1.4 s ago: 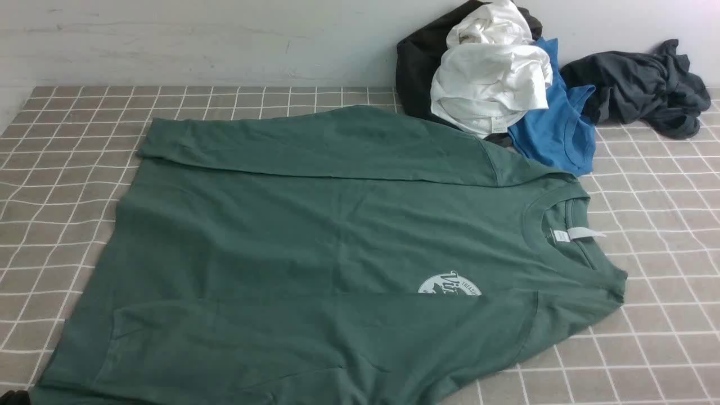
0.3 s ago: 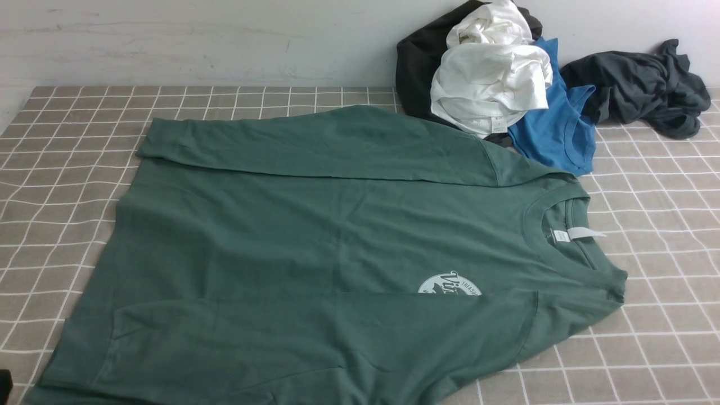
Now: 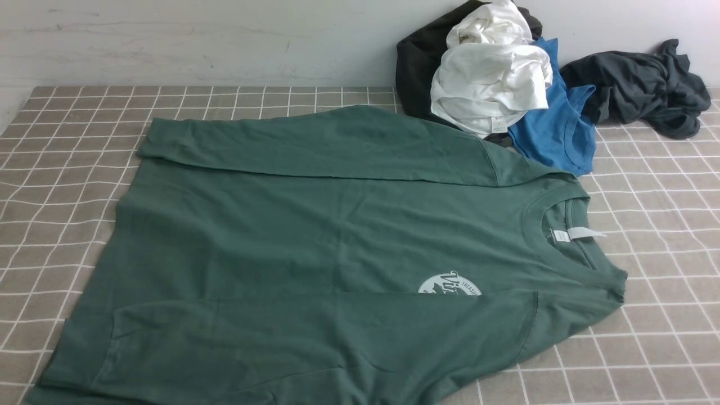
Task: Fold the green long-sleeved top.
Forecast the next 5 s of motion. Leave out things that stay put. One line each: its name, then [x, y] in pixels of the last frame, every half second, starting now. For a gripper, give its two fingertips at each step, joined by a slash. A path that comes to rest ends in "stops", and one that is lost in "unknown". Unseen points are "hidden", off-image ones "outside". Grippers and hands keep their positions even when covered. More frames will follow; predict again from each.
robot's left gripper: outside outside [23, 223]/[23, 223] [83, 306]/[88, 305] [66, 336]/[99, 330] [87, 261]/[90, 261] [116, 147]/[119, 147] [141, 125]/[169, 124] [136, 147]/[155, 144] [159, 113]/[159, 113] [130, 134]/[153, 128]
robot's right gripper: outside outside [703, 277]/[704, 277] [534, 351]/[535, 350] [519, 341]/[520, 340] [515, 341]/[516, 341] [509, 352]/[510, 351] [507, 349]/[508, 348] stops

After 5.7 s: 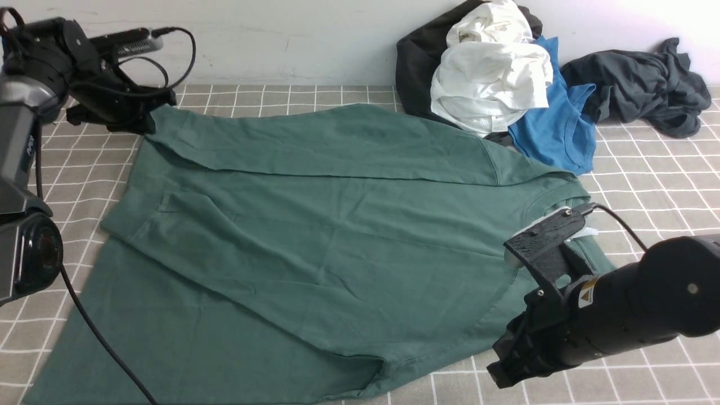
robot's left gripper: [154, 128]/[156, 127] [148, 145]/[171, 141] [165, 135]/[166, 135] [145, 83]/[147, 82] [132, 198]/[135, 198] [107, 207]/[116, 207] [93, 244]/[134, 249] [92, 388]/outside [94, 373]/[99, 382] [58, 348]/[60, 350] [67, 382]/outside
robot's right gripper: [504, 352]/[504, 351] [505, 354]/[506, 354] [503, 347]/[504, 347] [508, 340]/[509, 339] [518, 321]/[519, 320] [516, 313]/[517, 312] [522, 333]/[523, 332] [514, 349]/[515, 348] [512, 352]/[513, 351] [513, 330]/[513, 329] [500, 308]/[501, 306]

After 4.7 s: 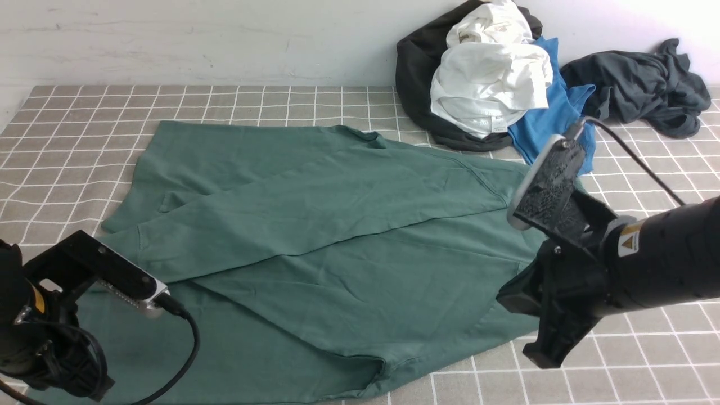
green long-sleeved top: [318, 267] [318, 267] [318, 267] [318, 267] [321, 262] [324, 257] [327, 251] [329, 243] [326, 216] [338, 183] [346, 176]
robot's left gripper: [62, 366]/[67, 369] [74, 398]/outside [98, 375]/[98, 376] [83, 388]/outside [96, 385]/[97, 386] [84, 357]/[84, 358] [96, 348]/[96, 349] [98, 351]/[98, 351] [93, 240]/[93, 240] [167, 102]/[167, 102] [162, 97]/[186, 102]
robot's right gripper: [509, 303]/[510, 302] [502, 320]/[502, 318] [503, 316]/[504, 314] [503, 317]/[504, 316] [508, 309]/[509, 308] [494, 331]/[494, 321] [539, 349]/[538, 309] [539, 314]/[539, 304] [549, 236]/[550, 234] [500, 132]/[501, 131] [499, 140]/[516, 135]

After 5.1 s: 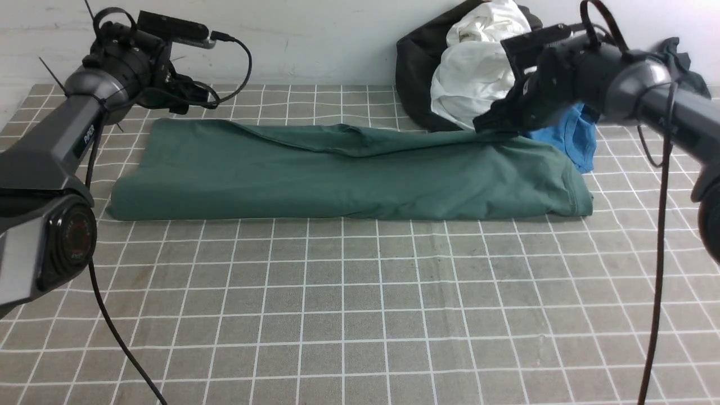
green long-sleeved top: [347, 174] [347, 174] [346, 174] [345, 174] [344, 173] [344, 173] [345, 173] [347, 173] [350, 173] [369, 173] [472, 180]
robot's left gripper: [152, 98]/[182, 103] [210, 158]/[212, 158] [230, 173]/[230, 173] [184, 165]/[184, 165] [83, 162]/[83, 162] [119, 12]/[119, 12] outside outside outside outside [0, 204]/[0, 204]
robot's right gripper: [497, 130]/[518, 123] [393, 161]/[393, 161] [440, 107]/[440, 107] [452, 131]/[453, 131] [573, 170]/[577, 169] [561, 191]/[602, 195] [550, 199]/[571, 203] [571, 198]/[576, 198] [558, 200]/[594, 203] [608, 145]/[610, 145] [647, 88]/[650, 89]

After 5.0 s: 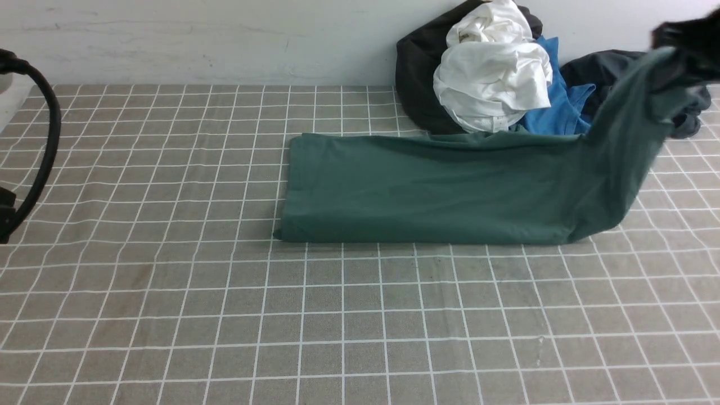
green long-sleeved top: [472, 180] [403, 187] stops
robot's left gripper: [0, 204]/[0, 204] [23, 228]/[23, 228] [41, 235]/[42, 235] [56, 196]/[56, 196] outside outside outside [35, 341]/[35, 341] [40, 346]/[40, 346] [41, 347]/[41, 347] [42, 351]/[42, 351]
robot's right gripper: [647, 88]/[650, 89] [359, 145]/[361, 145] [295, 142]/[312, 142] [304, 190]/[309, 189] [309, 135]/[309, 135] [592, 156]/[592, 156] [692, 330]/[693, 329] outside outside outside outside

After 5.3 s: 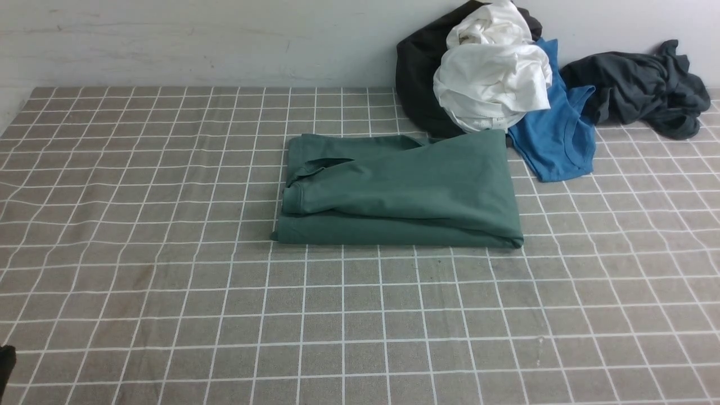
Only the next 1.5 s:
robot's left gripper: [8, 359]/[8, 359] outside stops

